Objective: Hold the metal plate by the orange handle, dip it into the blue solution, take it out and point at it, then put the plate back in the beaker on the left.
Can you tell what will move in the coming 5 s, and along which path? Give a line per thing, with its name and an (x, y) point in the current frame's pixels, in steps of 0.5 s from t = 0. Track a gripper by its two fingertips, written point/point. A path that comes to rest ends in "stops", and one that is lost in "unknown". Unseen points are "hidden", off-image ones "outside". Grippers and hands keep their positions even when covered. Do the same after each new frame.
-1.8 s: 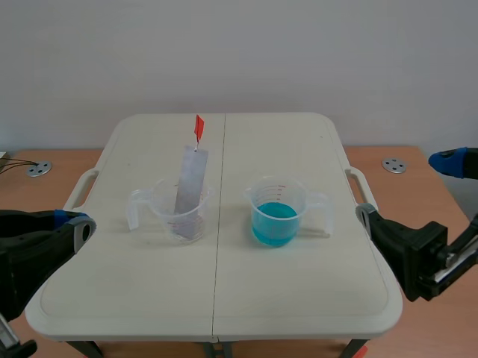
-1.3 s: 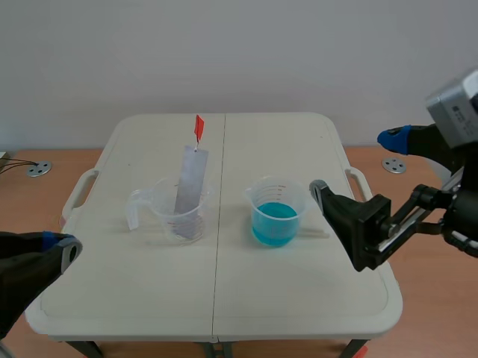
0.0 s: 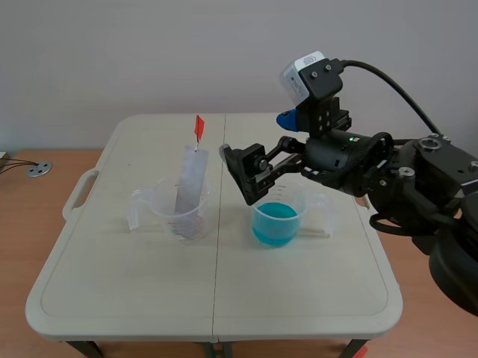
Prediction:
metal plate with orange handle: (190, 187) (190, 187) (190, 187) (190, 187) (190, 187) (190, 187) (186, 185) (178, 173) (173, 148) (182, 126) (206, 105)
robot's right gripper: (229, 149)/(281, 122) (194, 143)/(244, 120) (175, 132)/(224, 113) (171, 137)/(215, 121) (184, 130)/(204, 123) (192, 127)/(196, 126) (185, 127)/(186, 127) (161, 122)/(162, 122) (157, 96)/(158, 95) (169, 70)/(171, 69) (192, 19)/(193, 18)

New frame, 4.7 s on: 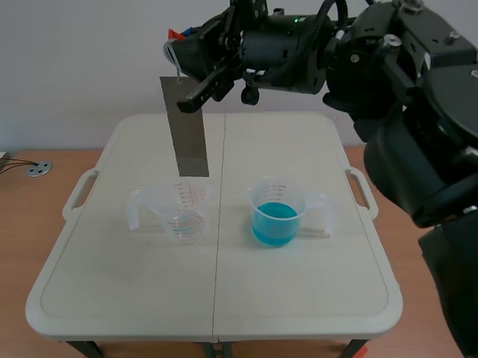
metal plate with orange handle: (186, 117) (219, 97) (253, 77) (291, 89) (289, 90) (291, 91) (292, 91) (292, 91) (292, 91) (291, 90) (290, 98)
robot's left gripper: outside outside (31, 242)/(31, 242) (155, 197)/(155, 197) (227, 177)/(227, 177) (246, 153)/(246, 153) (246, 151)/(246, 151) (239, 154)/(239, 154) (104, 168)/(104, 168) outside outside
robot's right gripper: (172, 47)/(173, 46) outside outside (292, 4)/(293, 3) (300, 6)/(301, 5) (300, 6)/(301, 5) (300, 6)/(301, 5) (300, 6)/(301, 5) (300, 6)/(301, 5) (300, 6)/(301, 5) (299, 15)/(301, 15)

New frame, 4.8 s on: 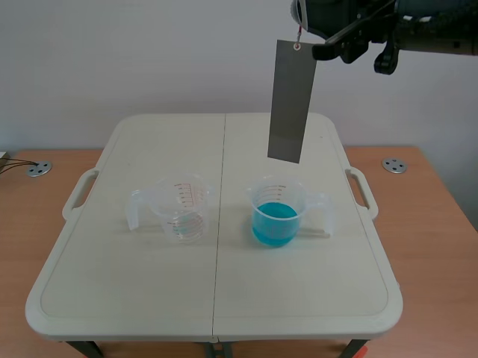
metal plate with orange handle: (291, 90) (288, 110) (286, 125) (285, 155) (285, 181) (288, 190) (291, 188) stops
robot's right gripper: (300, 6)/(301, 5) (296, 30)/(298, 29) (290, 55)/(292, 55) (289, 88)/(290, 88) (291, 118)/(292, 118) (299, 139)/(300, 139) (302, 141)/(304, 140) stops

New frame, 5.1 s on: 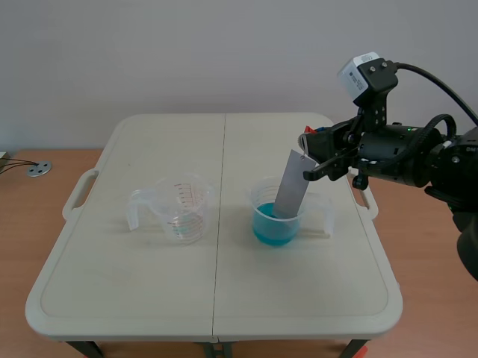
metal plate with orange handle: (292, 188) (293, 185) (294, 181) (289, 162) (284, 143) (279, 125) (274, 104) (269, 95) (270, 95) stops
robot's left gripper: outside outside outside outside outside outside (29, 273)/(29, 273) (109, 206)/(109, 206) (181, 174)/(181, 174) (215, 166)/(215, 166) (224, 155)/(224, 155)
robot's right gripper: (303, 140)/(305, 139) (303, 138)/(304, 137) (302, 129)/(304, 129) (302, 108)/(303, 108) (298, 86)/(300, 85) (287, 62)/(288, 62) (283, 32)/(285, 31) (279, 15)/(281, 14) stops

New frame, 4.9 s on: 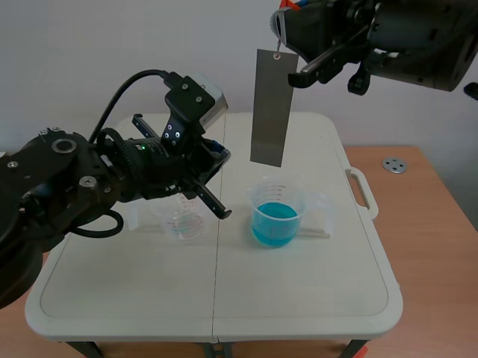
metal plate with orange handle: (273, 98) (273, 98) (273, 98) (273, 98) (268, 97) (241, 89) (198, 73) (158, 105) (158, 115) (164, 131) (170, 150)
robot's left gripper: (224, 155)/(224, 155) (224, 155)/(224, 155) (224, 155)/(224, 155) (180, 162)/(180, 162) (11, 242)/(11, 242) outside outside outside stops
robot's right gripper: (280, 19)/(281, 18) (280, 19)/(281, 18) (280, 19)/(281, 18) (280, 19)/(281, 18) (279, 19)/(281, 18) (243, 5)/(245, 4) outside (135, 22)/(137, 20) (138, 40)/(140, 39) (146, 60)/(148, 59) (156, 87)/(158, 86)

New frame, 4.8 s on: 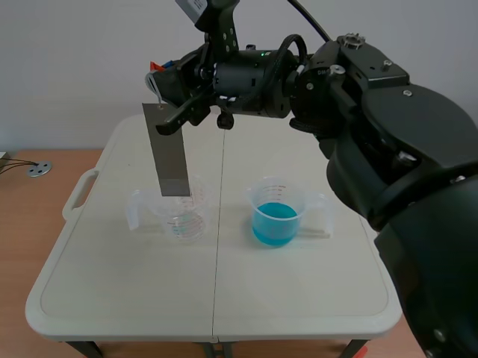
metal plate with orange handle: (167, 142) (174, 163) (176, 180) (178, 190) (183, 188) stops
robot's left gripper: outside outside outside outside outside outside outside (48, 163)/(115, 210) (117, 122)/(179, 181) (149, 137)/(210, 201) (149, 137)/(210, 201)
robot's right gripper: (153, 77)/(154, 76) (163, 105)/(164, 104) (166, 135)/(167, 134) (165, 144)/(169, 142) (152, 160)/(188, 136) (158, 149)/(206, 122) (207, 130)/(257, 95) (251, 168)/(304, 125) (249, 221)/(311, 164) (271, 213)/(335, 157) (272, 216)/(335, 160)

